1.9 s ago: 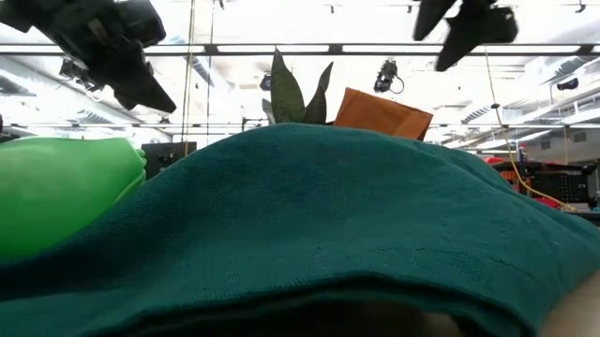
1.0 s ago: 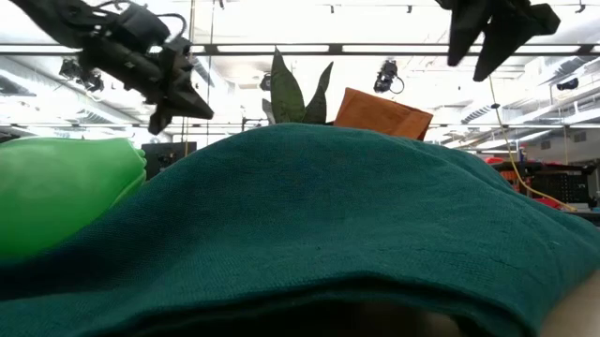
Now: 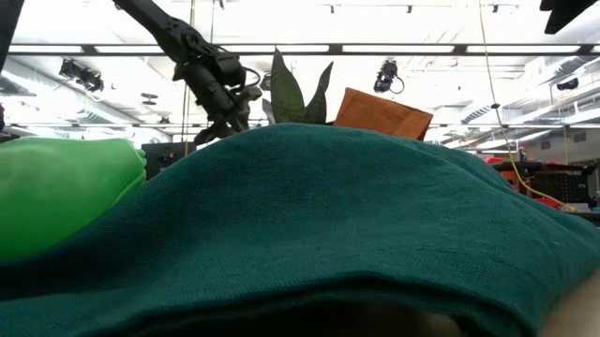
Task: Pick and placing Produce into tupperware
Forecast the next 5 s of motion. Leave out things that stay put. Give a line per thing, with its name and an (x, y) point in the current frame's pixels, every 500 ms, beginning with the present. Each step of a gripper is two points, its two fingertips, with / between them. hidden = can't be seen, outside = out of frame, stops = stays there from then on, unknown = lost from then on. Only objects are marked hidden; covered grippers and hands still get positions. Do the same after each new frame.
robot's left gripper: (247, 151)/(253, 147) (258, 161)/(266, 154) (251, 190)/(272, 172) (255, 196)/(276, 180) (259, 197)/(279, 181) (260, 196)/(281, 180) (258, 197)/(279, 181) (257, 197)/(279, 181) (258, 197)/(279, 181) (256, 216)/(278, 203) (256, 216)/(278, 203)
robot's right gripper: (549, 13)/(551, 31) (545, 14)/(548, 31) (540, 14)/(552, 31) (526, 23)/(544, 37) (485, 57)/(502, 62) (472, 79)/(489, 83) (447, 130)/(464, 138) (428, 121)/(442, 135) (426, 135)/(441, 149) stops

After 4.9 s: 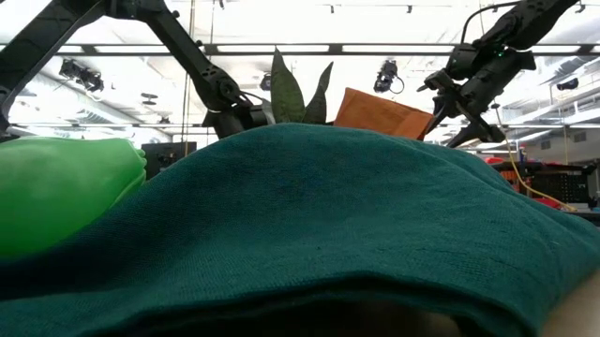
robot's left gripper: (255, 216)/(278, 203) (256, 216)/(278, 203) (256, 216)/(277, 204) (256, 216)/(277, 204) (256, 216)/(278, 203) (264, 215)/(284, 201) (265, 214)/(283, 202) (268, 213)/(280, 204) (270, 211)/(281, 204) (259, 211)/(268, 204) (261, 180)/(269, 171)

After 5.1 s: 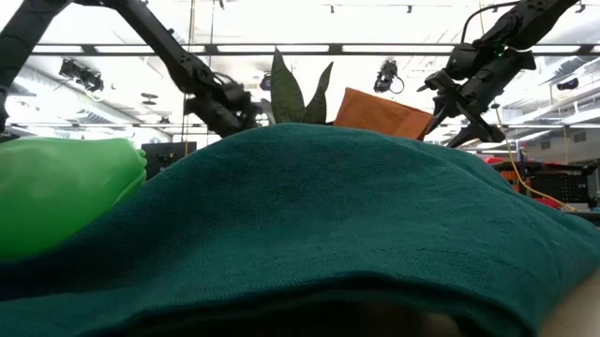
purple toy eggplant: hidden hidden (311, 51) hidden (334, 1) (352, 26) hidden hidden hidden hidden hidden
robot's left gripper: (265, 167)/(272, 156) (290, 107)/(293, 93) (310, 43)/(309, 27) outside (328, 2)/outside (339, 25)/(338, 9) (323, 109)/(321, 99) (297, 145)/(293, 140) (293, 163)/(287, 159) (292, 164)/(285, 157) (289, 103)/(287, 91)

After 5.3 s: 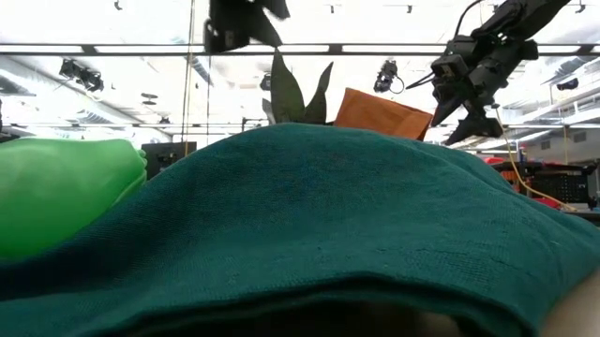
light green toy vegetable: (54, 200) (54, 200) (54, 200) (54, 200) (56, 202) (57, 204) (52, 204) (59, 190) (131, 116) (284, 74) (359, 94)
robot's left gripper: (276, 47)/(283, 22) (164, 39)/(172, 5) (144, 65)/(166, 4) (47, 168)/(42, 111) (69, 186)/(89, 120) (72, 235)/(93, 200) (74, 232)/(84, 208) (56, 222)/(50, 200) (135, 150)/(146, 116) (288, 101)/(316, 59) (356, 108)/(380, 77)
robot's right gripper: (433, 127)/(444, 143) (441, 114)/(452, 131) (445, 106)/(458, 124) (453, 105)/(467, 123) (457, 101)/(470, 120) (455, 100)/(468, 119) stops

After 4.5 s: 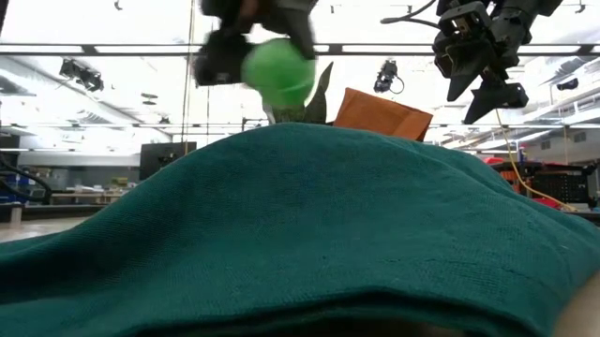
light green toy vegetable: (279, 73) (354, 92) hidden hidden hidden hidden hidden hidden hidden hidden hidden
robot's left gripper: (279, 103)/(307, 61) (355, 104)/(379, 72) (366, 138)/(390, 122) (375, 159)/(401, 147) (373, 179)/(401, 172) (372, 180)/(402, 171) (372, 173)/(403, 161) (302, 108)/(321, 91) (181, 112)/(195, 95) (99, 159)/(116, 142) (184, 110)/(176, 75)

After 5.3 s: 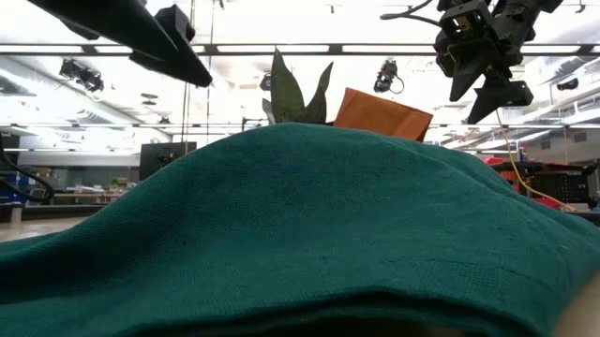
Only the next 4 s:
robot's left gripper: (207, 83)/(175, 57) (217, 120)/(159, 120) (217, 174)/(148, 202) (233, 180)/(166, 208) (241, 178)/(170, 204) (248, 185)/(167, 213) (267, 199)/(192, 233) (264, 200)/(195, 228) (263, 201)/(217, 225)

